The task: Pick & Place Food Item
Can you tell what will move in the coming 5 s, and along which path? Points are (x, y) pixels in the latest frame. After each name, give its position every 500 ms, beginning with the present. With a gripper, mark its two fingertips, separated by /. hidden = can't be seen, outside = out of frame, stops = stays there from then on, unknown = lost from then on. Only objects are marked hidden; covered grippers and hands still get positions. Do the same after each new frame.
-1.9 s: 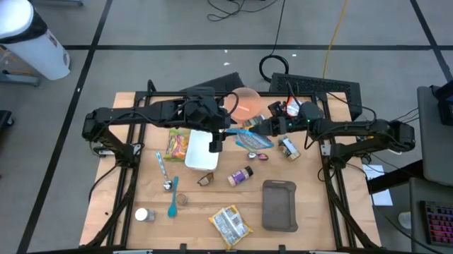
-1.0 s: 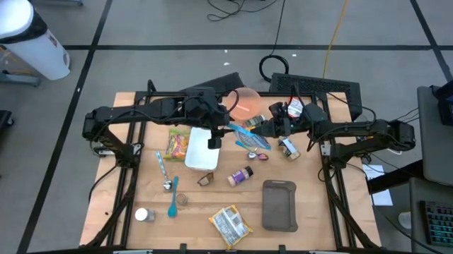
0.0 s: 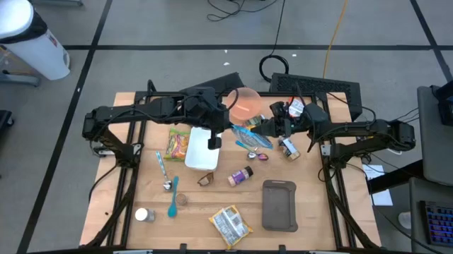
blue snack packet: (251, 138) (234, 134) (241, 136) (240, 136) (229, 137) (226, 138) (230, 138) (235, 131) (244, 123) (256, 128) (265, 151)
robot's left gripper: (235, 127)/(235, 127) (233, 126)/(233, 126) (232, 133)/(232, 133) (230, 131)/(230, 131) (228, 132)/(228, 132) (230, 131)/(230, 131) (231, 131)/(231, 131) (232, 126)/(231, 128) (232, 106)/(231, 113) (208, 97)/(208, 104) (212, 122)/(212, 130)
robot's right gripper: (251, 129)/(251, 129) (263, 105)/(257, 105) (256, 107)/(253, 101) (240, 126)/(237, 117) (238, 130)/(236, 121) (239, 131)/(237, 123) (237, 128)/(237, 128) (238, 124)/(238, 124) (248, 115)/(248, 115) (264, 123)/(264, 123) (270, 146)/(270, 146)

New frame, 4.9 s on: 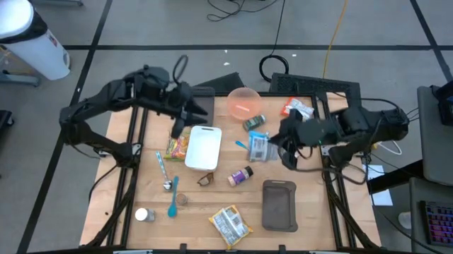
blue snack packet: (263, 147) (271, 167) (278, 187) (280, 194) (280, 192) (280, 189) (279, 187) stops
robot's left gripper: (209, 116)/(209, 124) (217, 136)/(217, 144) (227, 145)/(227, 153) (229, 159)/(231, 166) (238, 171)/(240, 178) (241, 176)/(241, 182) stops
robot's right gripper: (268, 142)/(268, 142) (274, 164)/(274, 164) (283, 185)/(283, 185) (285, 194)/(285, 194) (285, 193)/(285, 193) (284, 189)/(284, 189) (282, 184)/(282, 184) stops

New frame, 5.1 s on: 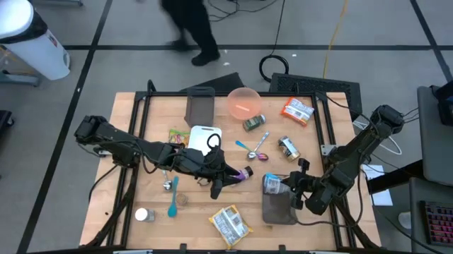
robot's left gripper: (241, 175)/(241, 182) (241, 175)/(241, 182) (241, 175)/(242, 182) (241, 175)/(242, 182) (241, 175)/(242, 182) (241, 175)/(242, 182) (241, 175)/(241, 182) (240, 172)/(239, 178) (228, 145)/(227, 152) (203, 113)/(203, 121) (169, 131)/(170, 137)
robot's right gripper: (281, 180)/(281, 180) (281, 178)/(281, 178) (281, 178)/(281, 178) (282, 178)/(282, 178) (281, 179)/(282, 177) (281, 180)/(282, 177) (281, 181)/(283, 175) (283, 174)/(283, 168) (281, 142)/(282, 136) (282, 110)/(284, 106) (264, 112)/(266, 109)

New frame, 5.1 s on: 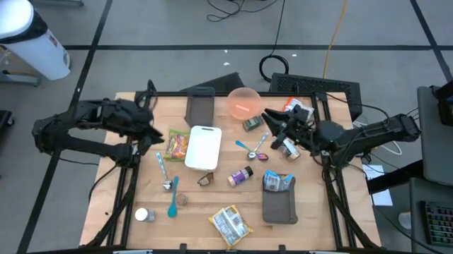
metal spoon with blue patterned handle: (163, 171) (163, 171) (163, 171) (163, 171) (163, 171) (157, 165) (160, 168) (158, 163) stops
robot's left gripper: (163, 137)/(165, 143) (159, 170)/(162, 176) (166, 189)/(169, 197) (167, 191)/(170, 198) (166, 189)/(169, 196) (166, 185)/(169, 191) (168, 187)/(168, 187) (162, 183)/(162, 183) (159, 174)/(160, 174) (154, 170)/(159, 171) (149, 171)/(159, 168)
robot's right gripper: (261, 113)/(264, 109) (254, 113)/(258, 110) (254, 119)/(257, 114) (253, 130)/(254, 126) stops

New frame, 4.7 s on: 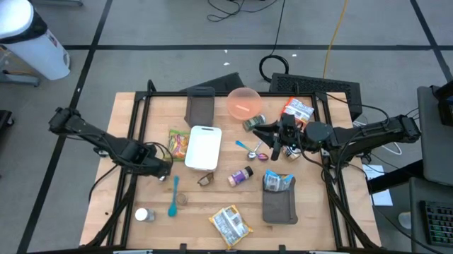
metal spoon with blue patterned handle: (158, 163) (158, 163) (158, 163) (158, 163) (158, 163) (159, 164) (160, 163) (166, 140) (186, 133) (210, 137) (224, 139)
robot's left gripper: (148, 174)/(157, 174) (148, 170)/(159, 166) (154, 172)/(163, 167) (155, 172)/(164, 168) (157, 171)/(163, 169) (163, 171)/(164, 171) (158, 169)/(158, 169) (159, 151)/(159, 152) (174, 140)/(175, 141) (194, 138)/(194, 138) (210, 132)/(210, 132)
robot's right gripper: (253, 131)/(254, 127) (253, 131)/(254, 128) (253, 132)/(254, 128) (253, 132)/(254, 128) (253, 132)/(254, 128) (253, 132)/(254, 129) (253, 132)/(254, 129) (252, 131)/(253, 127) (233, 142)/(233, 137) (233, 128)/(233, 125) (235, 133)/(232, 133)

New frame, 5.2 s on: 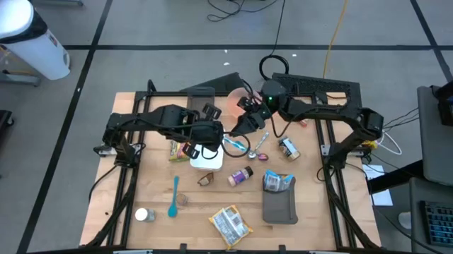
metal spoon with blue patterned handle: (226, 140) (226, 139) (226, 139) (226, 140) (224, 138) (224, 130) (226, 116) (232, 94) (237, 71) (238, 70) (242, 64)
robot's left gripper: (211, 131)/(210, 131) (211, 131)/(210, 132) (211, 132)/(210, 132) (211, 132)/(210, 132) (217, 126)/(215, 129) (219, 114)/(217, 123) (220, 104)/(221, 115) (224, 87)/(228, 97) (222, 72)/(230, 78) (236, 68)/(245, 70) (237, 68)/(246, 72)
robot's right gripper: (232, 135)/(229, 135) (226, 141)/(223, 140) (225, 141)/(223, 141) (225, 144)/(224, 144) (224, 143)/(224, 142) (223, 135)/(222, 134) (224, 123)/(224, 123) (225, 114)/(224, 114) (237, 78)/(237, 78) (244, 73)/(244, 72) (245, 69)/(246, 69)

